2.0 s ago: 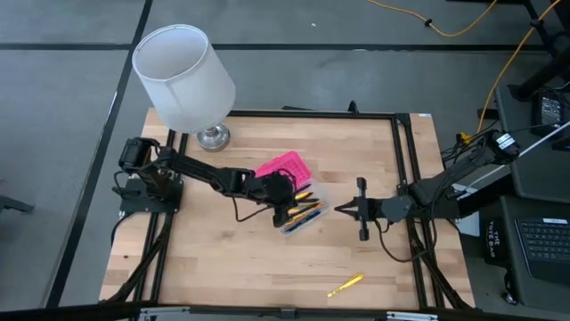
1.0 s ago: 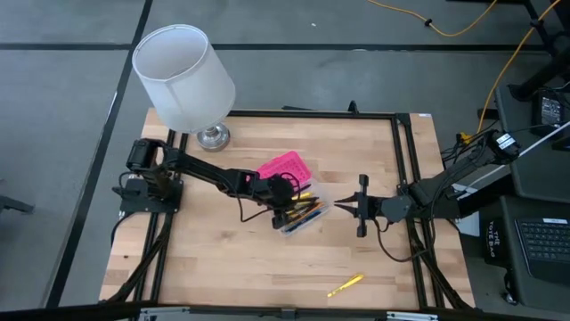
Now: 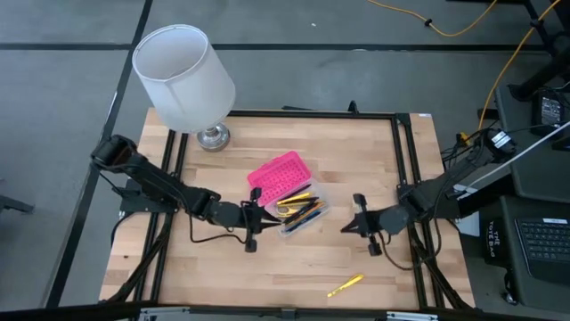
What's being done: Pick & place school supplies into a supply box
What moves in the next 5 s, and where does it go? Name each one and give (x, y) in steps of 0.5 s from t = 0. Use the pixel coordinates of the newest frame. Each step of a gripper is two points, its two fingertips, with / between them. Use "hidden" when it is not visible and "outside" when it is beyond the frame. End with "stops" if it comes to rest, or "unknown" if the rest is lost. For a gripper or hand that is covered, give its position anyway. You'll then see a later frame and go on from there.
yellow pen: (346, 284) (346, 284) (346, 284) (346, 284) (346, 284) (346, 284) (346, 284) (344, 284) (343, 280) (341, 273) (343, 264)
robot's right gripper: (341, 231)/(341, 231) (347, 264)/(347, 264) (351, 280)/(351, 279) (349, 286)/(346, 277) (347, 293)/(345, 284) (347, 291)/(345, 282) (350, 289)/(347, 280) (347, 287)/(345, 281) (345, 284)/(344, 282) (341, 275)/(341, 274) (343, 265)/(342, 264)

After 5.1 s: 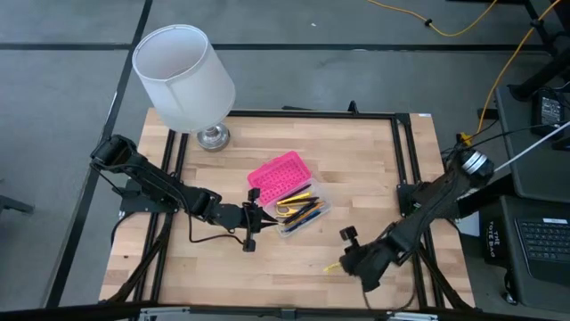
yellow pen: (344, 262) (342, 252) (341, 242) (338, 233) (334, 225) (326, 217) (311, 211) (302, 209) (297, 209) stops
robot's left gripper: (278, 222)/(278, 223) (278, 222)/(278, 223) (278, 221)/(278, 222) (274, 218)/(274, 219) (272, 216)/(272, 217) (272, 216)/(272, 217) (272, 209)/(272, 210) stops
robot's right gripper: (341, 264)/(341, 263) (335, 248)/(335, 246) (328, 241)/(328, 239) (325, 236)/(324, 234) (318, 229)/(318, 227) (313, 214)/(313, 213) (304, 212)/(304, 210) (298, 209)/(298, 208) (301, 206)/(300, 204) stops

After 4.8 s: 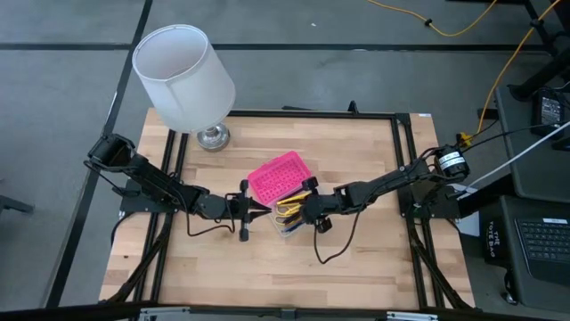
robot's left gripper: (272, 210)/(272, 211) (271, 212)/(271, 213) (271, 213)/(271, 214) (272, 201)/(272, 203) (262, 184)/(262, 184) (252, 179)/(253, 179) stops
robot's right gripper: (301, 206)/(301, 204) (302, 210)/(300, 206) (302, 200)/(299, 194) (300, 187)/(300, 186) (296, 174)/(296, 173) (296, 170)/(296, 169) stops

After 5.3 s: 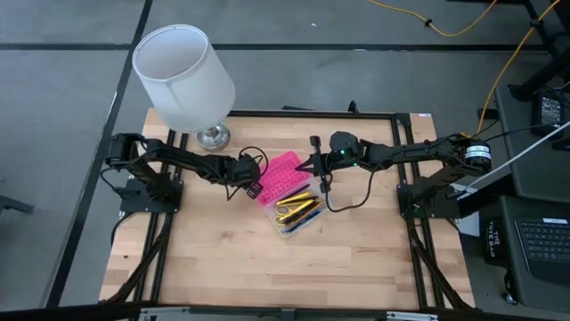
yellow pen: (295, 210) (297, 210) (298, 213) (296, 216) (295, 218) (291, 218) (286, 218) (283, 218) stops
black pen: (301, 213) (302, 213) (301, 217) (298, 221) (296, 224) (292, 225) (287, 225) (284, 225) stops
robot's left gripper: (250, 176)/(251, 178) (254, 174)/(254, 174) (259, 168)/(259, 168) (266, 162)/(266, 162) (271, 165)/(271, 165) (272, 166)/(272, 167) stops
robot's right gripper: (296, 169)/(295, 168) (296, 169)/(295, 168) (296, 165)/(295, 164) (309, 142)/(309, 142) (320, 145)/(320, 145) (315, 157)/(315, 157) (312, 160)/(312, 160) (307, 168)/(307, 168) (306, 176)/(306, 176) stops

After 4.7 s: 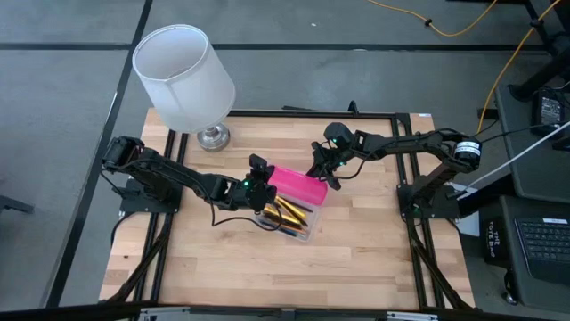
supply box with pink lid: (290, 202) (289, 201) (289, 204) (285, 212) stops
robot's left gripper: (274, 166)/(274, 168) (276, 168)/(276, 173) (263, 172)/(264, 176) (249, 171)/(250, 174) (244, 175)/(245, 177) (246, 191)/(246, 191) (239, 187)/(239, 187) (231, 179)/(231, 180) (226, 175)/(226, 175) (225, 170)/(225, 170) (224, 163)/(224, 163)
robot's right gripper: (305, 178)/(305, 178) (305, 178)/(305, 178) (304, 180)/(304, 180) (298, 198)/(298, 198) (302, 206)/(302, 206) (309, 177)/(309, 177) (308, 159)/(308, 159) (312, 151)/(312, 151) (316, 153)/(316, 153) (332, 168)/(332, 168) (343, 177)/(343, 177)

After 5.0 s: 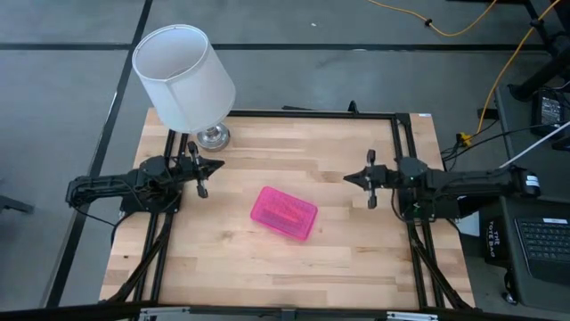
robot's right gripper: (343, 177)/(343, 177) (350, 178)/(350, 178) (351, 182)/(351, 181) (351, 185)/(351, 183) (351, 184)/(351, 184) (360, 197)/(360, 196) (363, 205)/(362, 204) stops

